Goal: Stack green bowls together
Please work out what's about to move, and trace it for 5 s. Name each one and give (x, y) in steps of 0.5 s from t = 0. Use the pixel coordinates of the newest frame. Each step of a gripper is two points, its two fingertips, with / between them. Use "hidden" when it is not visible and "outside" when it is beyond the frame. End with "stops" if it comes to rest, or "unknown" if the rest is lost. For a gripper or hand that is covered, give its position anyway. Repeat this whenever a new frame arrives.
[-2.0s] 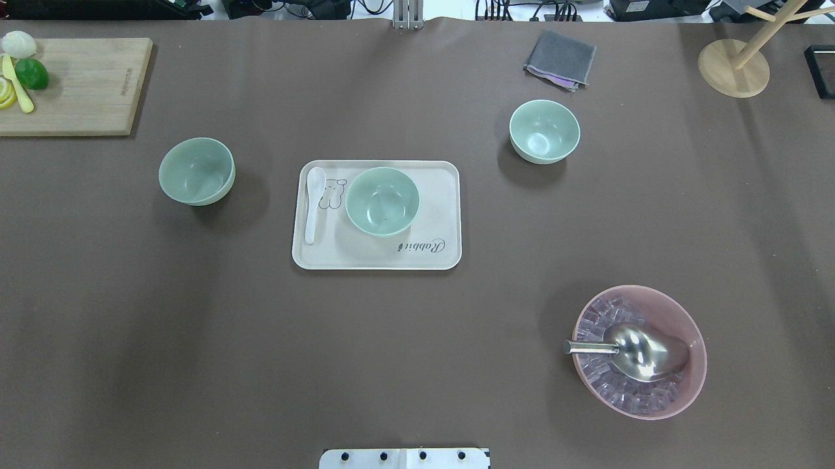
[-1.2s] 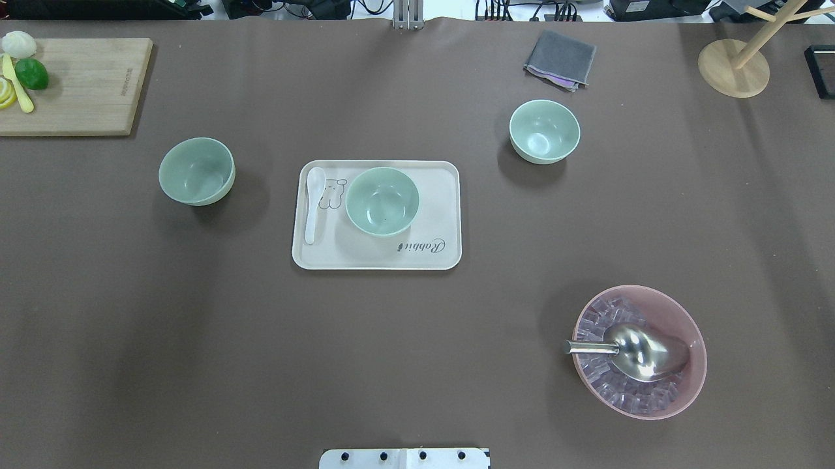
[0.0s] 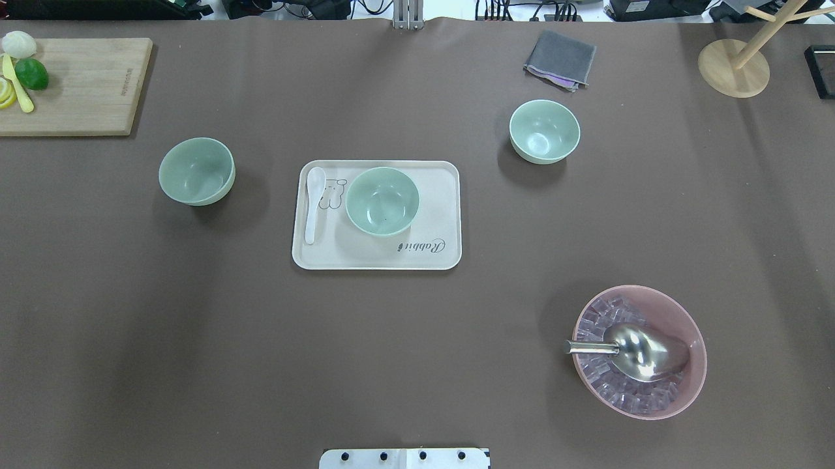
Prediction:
robot's left gripper: outside outside outside outside outside outside outside outside outside outside/(31, 136) (68, 142)/(113, 139)
robot's right gripper: outside outside outside outside outside outside outside outside outside (803, 158)/outside (758, 151)/(808, 149)

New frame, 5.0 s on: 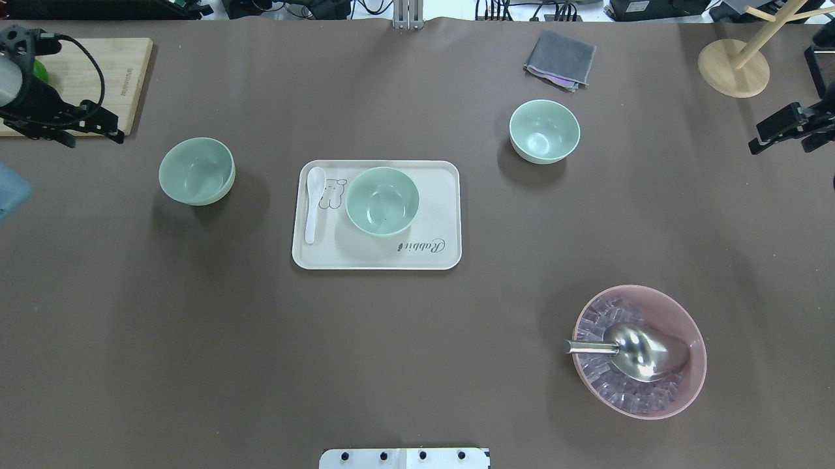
green bowl: (197, 172) (197, 172) (196, 174) (194, 176) (186, 132) (256, 130) (317, 135) (337, 147) (356, 158) (373, 172) (382, 191)
green bowl: (544, 132) (544, 132) (544, 132) (544, 132) (544, 132) (544, 132) (543, 132) (541, 132) (538, 133) (535, 128) (529, 110)
robot's left gripper: (74, 142)/(119, 139) (126, 157)/(169, 155) (150, 179)/(188, 179) (166, 182)/(176, 183) (160, 140)/(163, 140) (228, 134)/(231, 133) (292, 154)/(295, 153) (324, 167)/(326, 166) (332, 176)/(335, 175) (338, 186)/(341, 185) (350, 206)/(354, 205)
robot's right gripper: (755, 150)/(804, 147) (723, 143)/(772, 139) (695, 142)/(743, 139) (682, 142)/(729, 139) (674, 146)/(721, 141) (630, 144)/(678, 139) (585, 125)/(629, 127) (560, 131)/(604, 133) (550, 147)/(583, 149) (564, 139)/(566, 140) (556, 119)/(558, 120)

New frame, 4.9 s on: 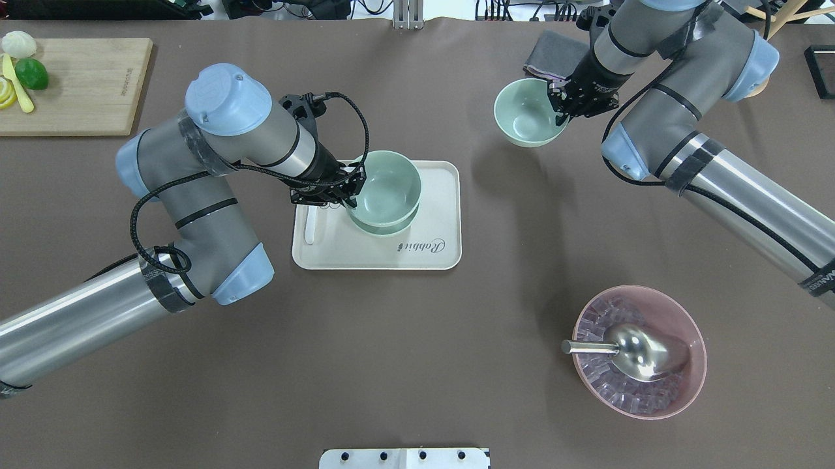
green bowl: (531, 112) (518, 99) (490, 103) (431, 138) (399, 159) (382, 175) (382, 181) (382, 187) stops
robot's left gripper: (349, 203)/(352, 202) (341, 209)/(360, 203) (281, 162)/(324, 147) (208, 126)/(253, 113) (163, 116)/(206, 106) (157, 119)/(200, 110) (152, 122)/(195, 112) (129, 107)/(172, 97) (18, 76)/(62, 80) outside outside
robot's right gripper: (558, 123)/(561, 123) (546, 111)/(548, 112) (521, 117)/(524, 118) (464, 151)/(467, 152) (434, 174)/(436, 175) (416, 187)/(419, 188) (404, 185)/(428, 190) (442, 157)/(494, 161) (564, 137)/(611, 127) (726, 113)/(772, 95) (821, 131)/outside

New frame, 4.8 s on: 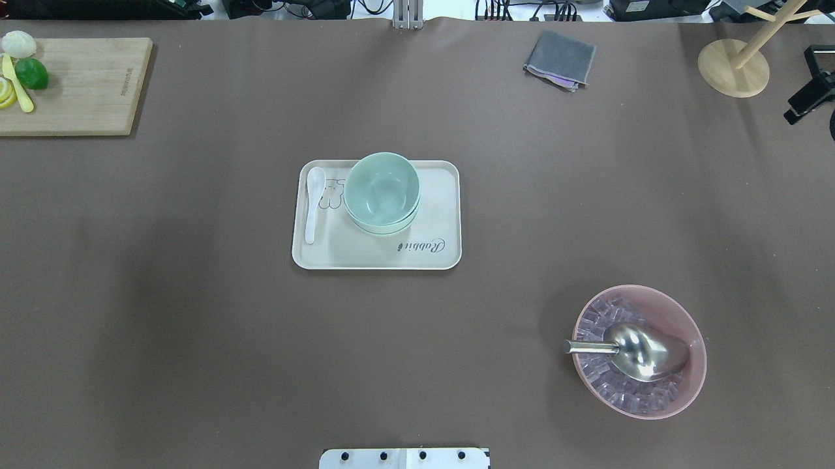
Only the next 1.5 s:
robot's right gripper: (789, 119)/outside outside outside outside

